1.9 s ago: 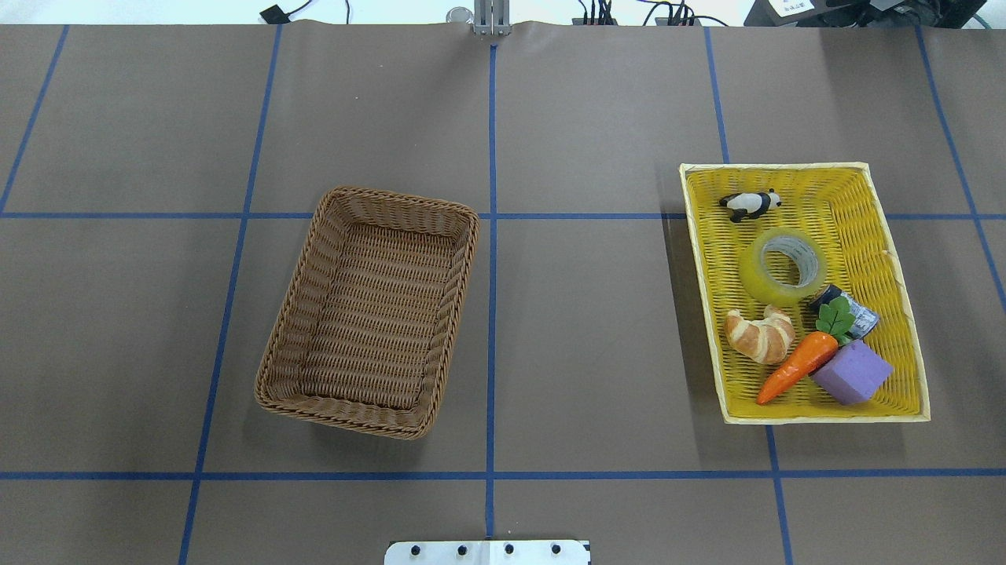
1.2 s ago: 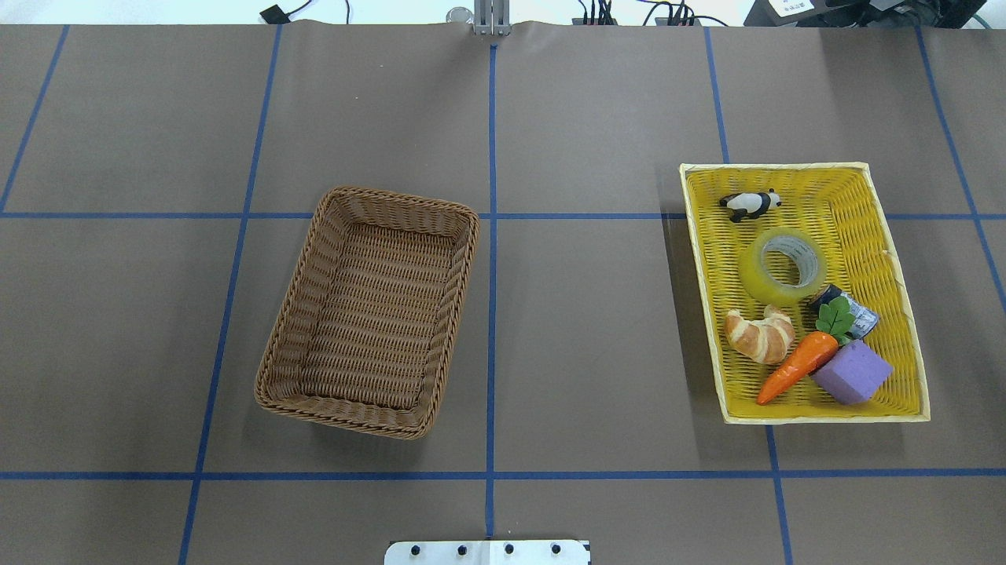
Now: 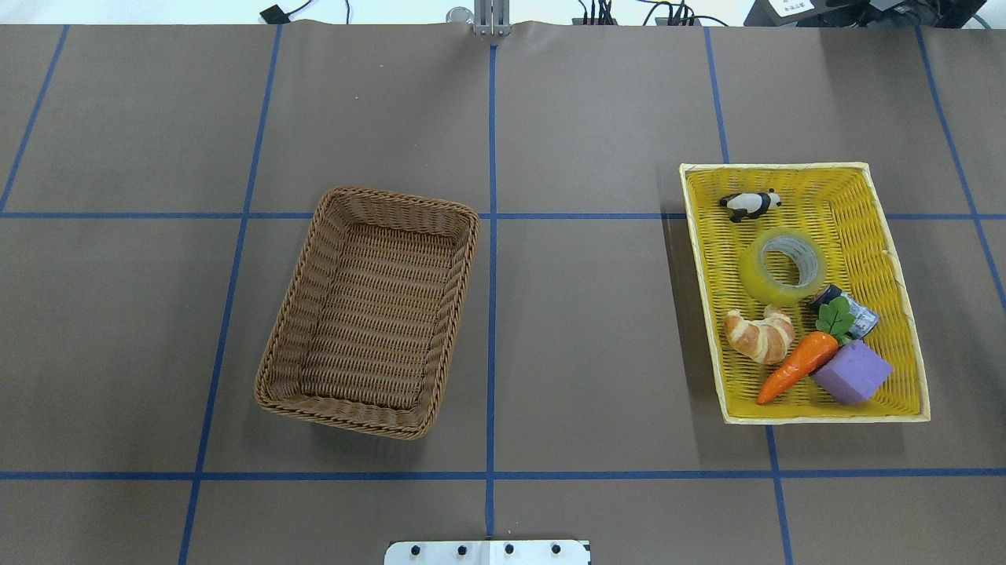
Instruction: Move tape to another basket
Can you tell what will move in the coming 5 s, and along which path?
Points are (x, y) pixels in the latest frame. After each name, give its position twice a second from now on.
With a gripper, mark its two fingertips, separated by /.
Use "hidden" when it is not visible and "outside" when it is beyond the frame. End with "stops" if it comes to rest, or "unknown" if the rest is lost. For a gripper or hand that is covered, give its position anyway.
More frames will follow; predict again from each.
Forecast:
yellow tape roll: (783, 267) (783, 267) (783, 267) (783, 267) (783, 267) (783, 267) (782, 267) (778, 267) (779, 236) (746, 186) (677, 175)
robot's right gripper: outside outside (944, 171)/(990, 149) (857, 217)/(894, 190) (831, 242)/(865, 216) (808, 254)/(841, 228) (795, 269)/(827, 243) (790, 266)/(812, 251) (793, 235)/(802, 229) (771, 183)/(781, 178) (676, 172)/(688, 170)

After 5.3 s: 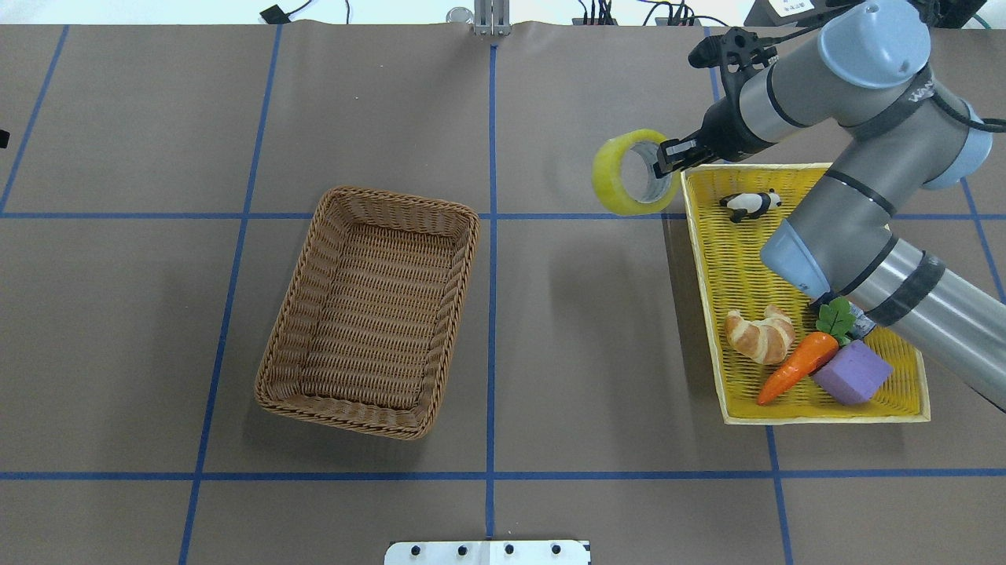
yellow tape roll: (635, 173) (582, 163) (521, 156) (458, 182) (413, 232) (396, 250) (386, 250) stops
robot's left gripper: outside/(25, 120) (62, 74)/(101, 52) (161, 87)/(168, 28) (221, 93)/(205, 1) (271, 115)/(250, 7) (335, 170)/(319, 55) (354, 199)/(343, 86) (376, 230)/(370, 122) (384, 228)/(379, 139) (387, 221)/(383, 147) (390, 212)/(387, 158)
robot's right gripper: (635, 168)/(646, 166) (583, 160)/(593, 162) (518, 176)/(528, 181) (478, 200)/(487, 206) (437, 248)/(447, 253) (421, 267)/(431, 271) (414, 265)/(424, 269) stops

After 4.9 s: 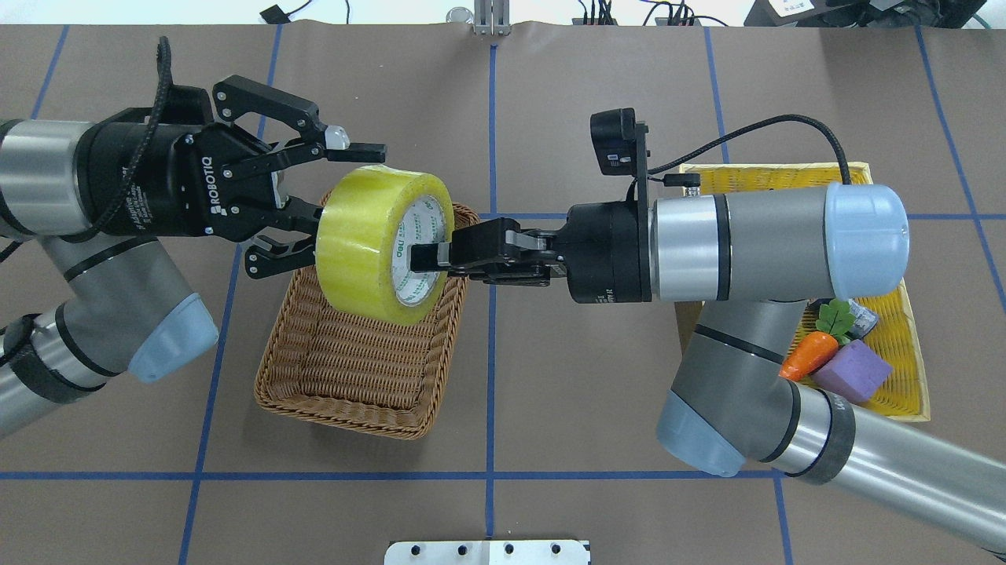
yellow tape roll: (385, 246) (379, 249) (383, 251) (378, 242) (376, 219) (367, 243) (357, 276) (347, 310) (354, 316) (374, 309) (374, 309)
robot's left gripper: (389, 217)/(385, 153) (390, 206)/(389, 169) (390, 203)/(388, 177) (382, 202)/(382, 181) (381, 182)/(387, 166) (353, 203)/(364, 192) (353, 257)/(366, 249) (365, 297)/(379, 291) (379, 301)/(393, 296) (361, 290)/(405, 278) (245, 253)/(317, 248)
robot's right gripper: (412, 260)/(423, 265) (409, 255)/(426, 263) (418, 247)/(457, 267) (520, 196)/(556, 218) (697, 101)/(735, 125) (857, 79)/(901, 82) (944, 108)/(998, 89) (1004, 130)/outside outside outside outside

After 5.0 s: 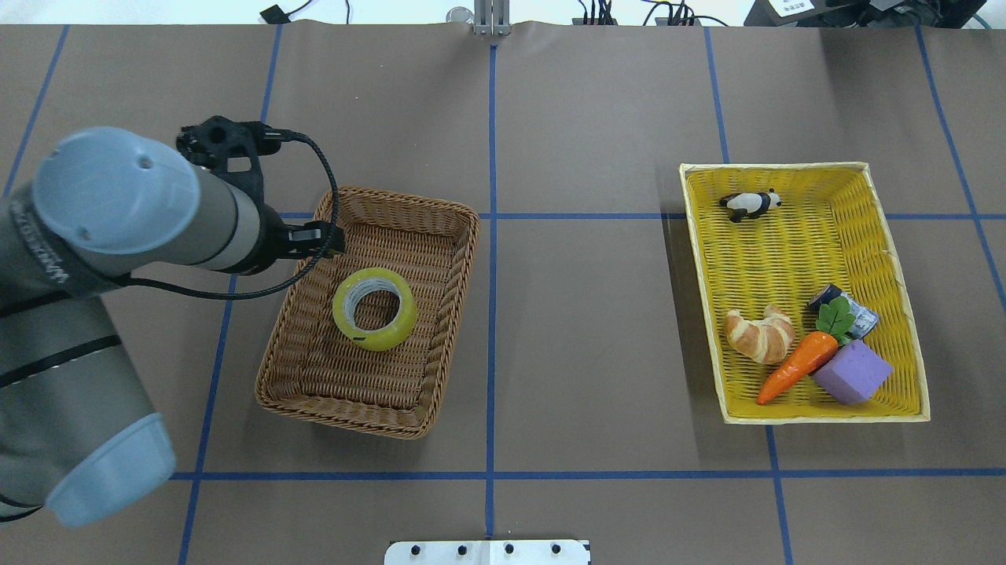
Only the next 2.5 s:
robot's left gripper: (245, 253)/(317, 248) (82, 227)/(160, 235) outside outside outside outside

